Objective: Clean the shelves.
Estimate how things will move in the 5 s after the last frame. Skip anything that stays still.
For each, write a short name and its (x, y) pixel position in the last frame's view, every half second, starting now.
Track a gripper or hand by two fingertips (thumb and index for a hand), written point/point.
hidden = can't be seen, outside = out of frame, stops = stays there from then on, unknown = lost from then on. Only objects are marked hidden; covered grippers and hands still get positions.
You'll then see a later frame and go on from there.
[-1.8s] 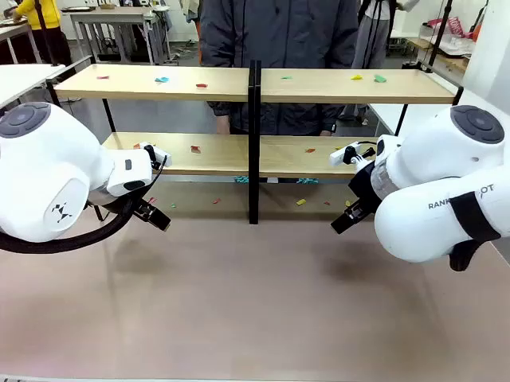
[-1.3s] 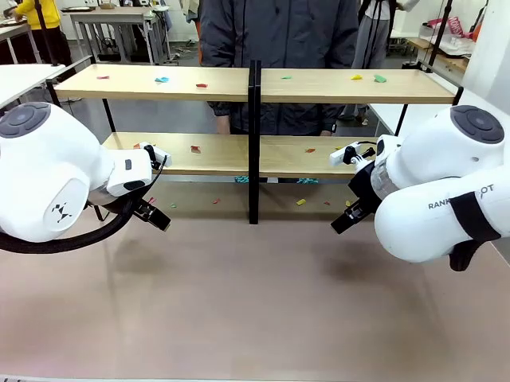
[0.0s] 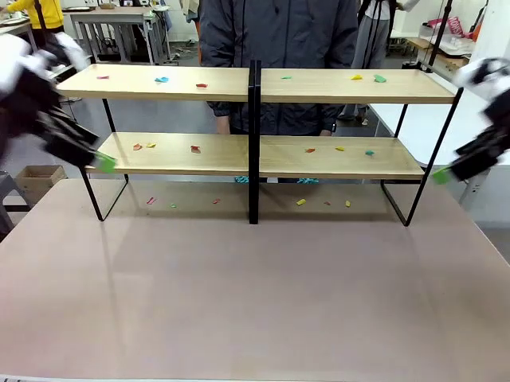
turquoise microfiber duster: (241, 178) (241, 177) (220, 147) (252, 78) (244, 28) (227, 2) (215, 2) (198, 10) (196, 19) (195, 28) (193, 35)
hand on the left: (230, 145)/(226, 153) (230, 144)/(225, 152) (224, 133)/(218, 142) (233, 77)/(224, 84) (219, 27)/(211, 30) (205, 0)/(197, 0) (199, 2)/(191, 0) (219, 24)/(206, 22) (214, 22)/(200, 22) (209, 20)/(195, 21) (205, 19)/(191, 20)
robot's left gripper: (107, 169)/(93, 143) outside (7, 78)/(2, 56) (14, 87)/(8, 68) (3, 86)/outside outside outside outside (4, 82)/outside (10, 87)/outside (9, 88)/outside
robot's right gripper: (460, 155)/(438, 176) outside outside outside outside outside outside outside outside stops

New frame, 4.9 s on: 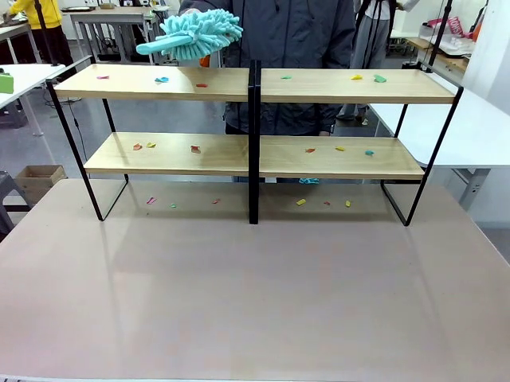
turquoise microfiber duster: (194, 36) (193, 34) (192, 32) (193, 31) (194, 28) (193, 29) (192, 30) (193, 31) (194, 30) (142, 20) (89, 10)
turquoise microfiber duster: (309, 178) (309, 178) (308, 178) (308, 178) (308, 178) (308, 178) (308, 178) (308, 178) (308, 178) (317, 178) (325, 178)
hand on the left: (206, 19)/(191, 21) (205, 17)/(190, 19) (204, 15)/(190, 17) (205, 14)/(191, 15) (205, 12)/(191, 14) (205, 13)/(191, 14) (204, 14)/(190, 15) (204, 14)/(190, 16) (205, 14)/(191, 15) (222, 64)/(212, 67) (239, 114)/(232, 119)
hand on the right: (319, 148)/(322, 156) (318, 148)/(322, 156) (318, 148)/(321, 156) (318, 148)/(321, 156) (318, 148)/(321, 156) (318, 148)/(321, 156) (318, 148)/(321, 156) (318, 148)/(321, 156) (319, 148)/(322, 156) (327, 149)/(331, 157) (336, 151)/(340, 159)
robot's left gripper: (9, 87)/outside (9, 88)/outside (9, 88)/outside outside/(73, 29) outside/(117, 36) (134, 25)/(138, 76) (163, 5)/(169, 61) (181, 26)/(182, 46) (183, 35)/(183, 38) (184, 33)/(184, 41) (153, 14)/(154, 23)

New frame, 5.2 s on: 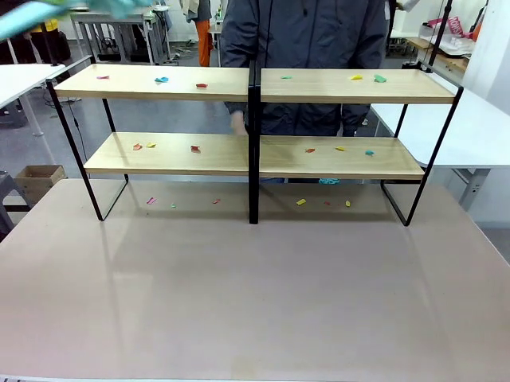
turquoise microfiber duster: (68, 6) (8, 2) hidden hidden (88, 26) (149, 43) (65, 27) (41, 18) (94, 25) (83, 25) (26, 22)
turquoise microfiber duster: (328, 178) (321, 179) (312, 181) (303, 179) (293, 170) (284, 136) (285, 63) (273, 33) (269, 43) (293, 52) (334, 55)
hand on the left: (245, 134)/(240, 140) (237, 156)/(232, 162) (236, 174)/(231, 180) (246, 157)/(241, 164) (265, 138)/(259, 147) (271, 101)/(265, 110) (259, 43)/(255, 52) (255, 26)/(250, 35) (266, 24)/(267, 29) (289, 27)/(298, 26) (315, 38)/(323, 32)
hand on the right: (339, 151)/(343, 159) (333, 162)/(338, 169) (328, 175)/(334, 181) (327, 166)/(332, 173) (331, 153)/(335, 161) (344, 147)/(347, 155) (339, 146)/(343, 154) (333, 145)/(336, 153) (334, 146)/(337, 154) (336, 147)/(340, 155) (339, 147)/(342, 155)
robot's left gripper: (75, 3)/(79, 14) outside outside outside (65, 45)/(68, 55) (117, 64)/(117, 72) outside outside (43, 54)/(47, 64) outside outside

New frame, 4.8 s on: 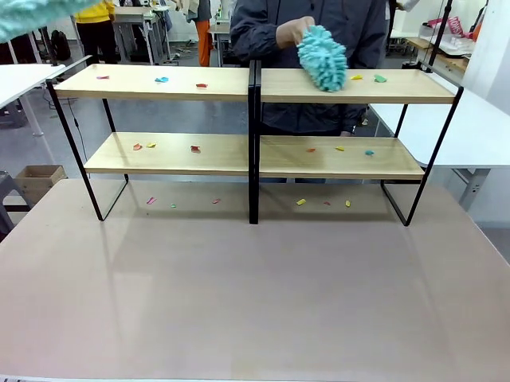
turquoise microfiber duster: (16, 16) (41, 32) (84, 48) (154, 65) (160, 73) (108, 71) (38, 50) (27, 28) (34, 10) hidden hidden
turquoise microfiber duster: (319, 54) (357, 55) (386, 57) (403, 59) (403, 47) (380, 31) (328, 105) (259, 157) (245, 173) (246, 172) (247, 168)
pink paper scrap: (103, 77) (103, 77) (103, 77) (103, 77) hidden hidden (67, 151) (88, 198) (93, 209) stops
blue paper scrap: (162, 80) (162, 80) (162, 80) hidden hidden hidden (42, 176) hidden hidden hidden hidden
red paper scrap: (202, 85) (202, 85) (202, 85) hidden hidden hidden (49, 181) (65, 206) (69, 212) stops
yellow paper scrap: (356, 77) hidden hidden (398, 182) (388, 189) (381, 193) stops
green paper scrap: (380, 78) hidden hidden hidden hidden (396, 208) stops
hand on the left: (304, 33)/(312, 29) (331, 45)/(338, 38) (354, 51)/(361, 42) (371, 47)/(378, 38) (369, 41)/(376, 31) (343, 47)/(348, 45) (302, 103)/(300, 109) (257, 132)/(251, 140) (241, 144)/(236, 152) (242, 143)/(237, 151) (245, 140)/(240, 147)
hand on the right: (338, 147)/(341, 155) (341, 147)/(344, 155) (345, 147)/(348, 155) (349, 147)/(353, 155) (354, 148)/(357, 156) (357, 148)/(361, 156) (357, 150)/(360, 158) outside outside outside outside
robot's left gripper: outside outside (66, 56)/(66, 63) (163, 80)/(159, 84) (151, 98)/(147, 101) (91, 101)/(85, 103) (24, 77)/(16, 79) (11, 36)/(4, 39) (16, 30)/(11, 35) outside outside

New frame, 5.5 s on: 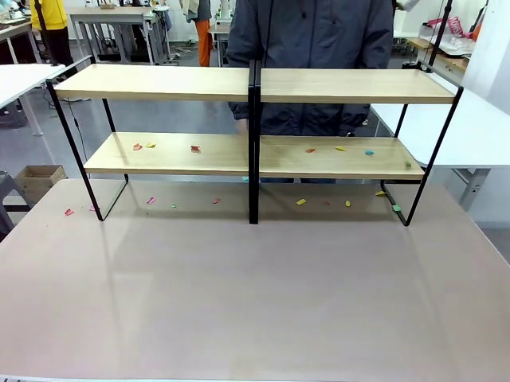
turquoise microfiber duster: hidden hidden hidden hidden (29, 234) (64, 271) (105, 257) (174, 274) (233, 275) (267, 256) (281, 244)
turquoise microfiber duster: (248, 165) (268, 144) (274, 110) (278, 117) (306, 122) (329, 125) (349, 128) (368, 129) (388, 131) (399, 132) (402, 130)
orange paper scrap: (310, 150) (310, 150) (310, 150) (310, 150) (319, 150) hidden hidden hidden hidden (404, 205) (404, 205)
yellow paper scrap: (339, 148) (339, 148) (339, 148) (339, 148) (339, 148) hidden hidden hidden hidden (390, 202) (390, 202)
teal paper scrap: (369, 152) (369, 152) (369, 152) (369, 152) (369, 152) (369, 152) (369, 152) hidden hidden (395, 197) (395, 197)
hand on the left: (249, 136)/(243, 144) (252, 109)/(249, 117) (263, 71)/(257, 78) (292, 72)/(285, 80) (316, 81)/(309, 88) (331, 86)/(325, 93) (344, 92)/(339, 99) (348, 106)/(352, 107) (356, 115)/(365, 112) (360, 115)/(370, 112) (351, 105)/(360, 104)
hand on the right: (343, 149)/(346, 157) outside outside outside (364, 150)/(367, 158) (365, 150)/(369, 158) (367, 150)/(370, 158) outside outside outside outside
robot's left gripper: outside outside outside outside outside outside (5, 304)/(4, 305) (170, 316)/(167, 317) (175, 317)/(171, 318) (252, 297)/(247, 297) (267, 280)/(262, 280)

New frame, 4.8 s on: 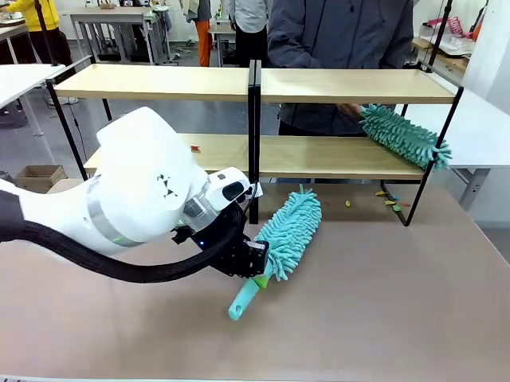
turquoise microfiber duster: (279, 248) (283, 236) (290, 230) (297, 223) (314, 220) (347, 222) (387, 222) (402, 209) (389, 212) (339, 235) (265, 272)
turquoise microfiber duster: (398, 131) (408, 129) hidden hidden hidden hidden hidden hidden (199, 115) (179, 112) (145, 107)
small green paper scrap: hidden hidden hidden hidden (405, 213) (405, 213) (405, 213) hidden (425, 215) stops
green paper scrap: (396, 208) (396, 208) (396, 208) (396, 208) (396, 208) (397, 208) (403, 209) hidden (420, 210) stops
orange paper scrap: (404, 205) (404, 205) (404, 205) (404, 205) (404, 205) (404, 205) (404, 205) hidden (417, 220) stops
yellow paper scrap: (390, 202) (390, 202) (390, 202) (390, 202) (390, 202) (390, 202) hidden (426, 220) stops
small yellow paper scrap: (347, 204) (347, 204) (347, 204) (347, 204) (350, 205) (356, 206) hidden hidden (414, 202) stops
hand on the left: (355, 115)/(365, 111) (344, 89)/(353, 92) outside outside outside (234, 143)/(229, 151) outside outside (186, 72)/(177, 76) (182, 72)/(173, 74) (175, 72)/(165, 70)
robot's left gripper: (265, 287)/(260, 287) (277, 267)/(272, 268) (279, 260)/(274, 261) (290, 252)/(285, 253) (312, 252)/(307, 253) (350, 254)/(344, 255) (389, 261)/(383, 261) (405, 234)/(399, 235) (391, 236)/(385, 237) (354, 266)/(348, 267) (260, 302)/(255, 302)

